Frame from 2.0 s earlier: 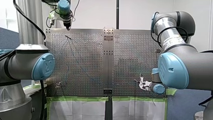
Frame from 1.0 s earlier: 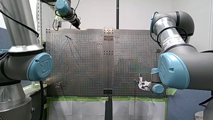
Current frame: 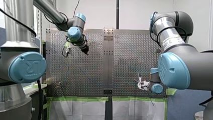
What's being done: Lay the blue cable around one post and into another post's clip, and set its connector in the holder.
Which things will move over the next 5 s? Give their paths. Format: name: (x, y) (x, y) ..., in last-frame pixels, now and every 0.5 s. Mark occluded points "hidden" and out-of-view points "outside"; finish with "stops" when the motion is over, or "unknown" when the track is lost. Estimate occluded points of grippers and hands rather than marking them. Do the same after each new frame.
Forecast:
robot's left gripper: (87, 50) (92, 56) (97, 62) (104, 67) (113, 70) (116, 74) (114, 75) (116, 78) (119, 82) (121, 85) (124, 85)

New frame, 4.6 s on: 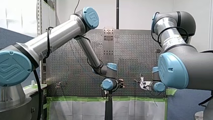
robot's left gripper: (122, 84) (125, 86) (127, 83) (125, 82) (124, 86) (126, 84) (125, 83) (125, 82) (123, 84) stops
robot's right gripper: (148, 85) (149, 85) (149, 85) (149, 85) (149, 85) (149, 85) (150, 85) (150, 85) (150, 84) (153, 85) (153, 86)

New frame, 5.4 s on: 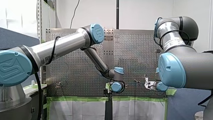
robot's left gripper: (123, 85) (122, 84) (121, 81) (119, 83) (120, 81) (119, 80) (119, 80) (119, 82) (121, 81) (125, 81) (122, 88)
robot's right gripper: (154, 85) (154, 84) (155, 82) (157, 87) (158, 87) (158, 83) (158, 81) (157, 82) (156, 82) (155, 82) (154, 82)

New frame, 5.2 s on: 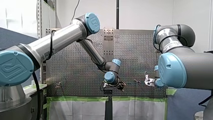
robot's left gripper: (123, 88) (127, 85) (127, 81) (128, 80) (128, 80) (128, 80) (128, 80) (127, 80) (127, 79) (128, 78) (125, 71)

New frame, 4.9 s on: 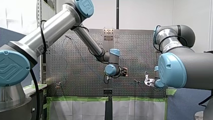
robot's left gripper: (126, 73) (122, 68) (115, 64) (104, 61) (92, 59) (80, 57) (76, 50) (72, 45) (67, 45) (62, 44) (60, 41)

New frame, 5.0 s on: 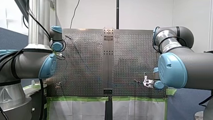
blue cable: (86, 67) (86, 67) (86, 67) (86, 67) (86, 66) (87, 66) (87, 66) (88, 65) (88, 65) (92, 62) (95, 58)
robot's left gripper: (60, 41) (63, 41) (63, 44) (64, 46) (63, 49) stops
robot's right gripper: (152, 84) (152, 84) (151, 84) (151, 84) (151, 84) (151, 82) (151, 77) (151, 75) (150, 68) (151, 57) (153, 48)

